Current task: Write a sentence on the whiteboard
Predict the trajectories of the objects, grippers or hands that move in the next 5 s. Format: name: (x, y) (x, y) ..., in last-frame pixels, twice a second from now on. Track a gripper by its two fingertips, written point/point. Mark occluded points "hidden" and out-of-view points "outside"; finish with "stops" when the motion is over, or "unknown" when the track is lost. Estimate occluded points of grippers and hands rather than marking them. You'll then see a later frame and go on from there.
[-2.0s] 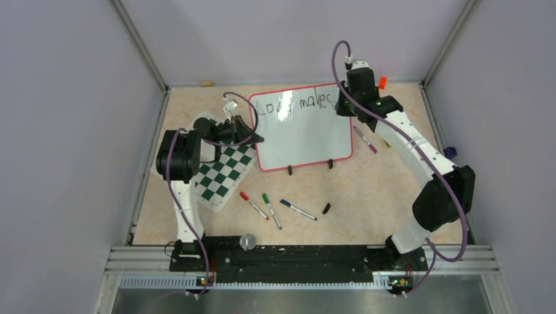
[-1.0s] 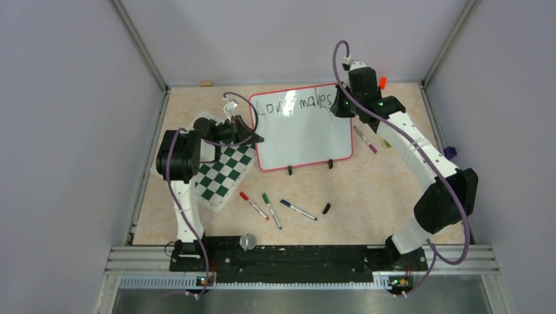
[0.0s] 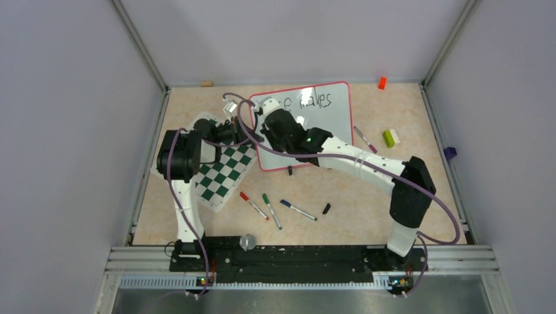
robot's right gripper: (273, 139)/(274, 138) (273, 131)/(274, 130) (272, 131)/(274, 130) (273, 131)/(274, 130) (277, 139)/(278, 138) (278, 140)/(279, 139) (277, 132)/(279, 131) stops

